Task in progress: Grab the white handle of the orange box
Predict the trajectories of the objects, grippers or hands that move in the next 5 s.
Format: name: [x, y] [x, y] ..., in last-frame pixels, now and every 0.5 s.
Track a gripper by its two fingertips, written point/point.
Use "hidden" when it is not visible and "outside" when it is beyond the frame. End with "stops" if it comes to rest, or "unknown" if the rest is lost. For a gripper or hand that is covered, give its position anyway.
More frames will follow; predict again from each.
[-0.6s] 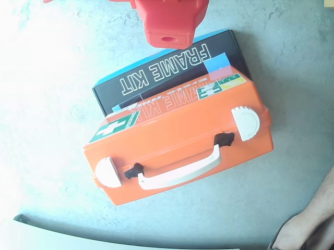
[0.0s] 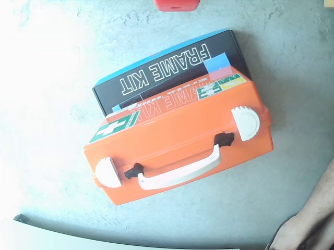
orange first aid box with white handle: [180, 137] [180, 137] [180, 137] [180, 137] [180, 137] [180, 138] [181, 138] [181, 138] [183, 140] [188, 135] [198, 121]
red robot gripper: outside outside [178, 128]/[178, 120] [188, 139]/[186, 128] [197, 149]/[194, 135] [204, 161]/[200, 143] [206, 176]/[201, 153] [207, 191]/[201, 164] [208, 196]/[202, 169] [207, 193]/[201, 166] [207, 198]/[200, 165]

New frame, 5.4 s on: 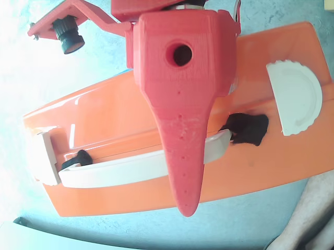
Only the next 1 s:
orange first aid box with white handle: [192, 128] [201, 108] [197, 101]
red robot gripper: [187, 216]/[186, 177] [178, 249]/[182, 196] [174, 249]/[180, 195]

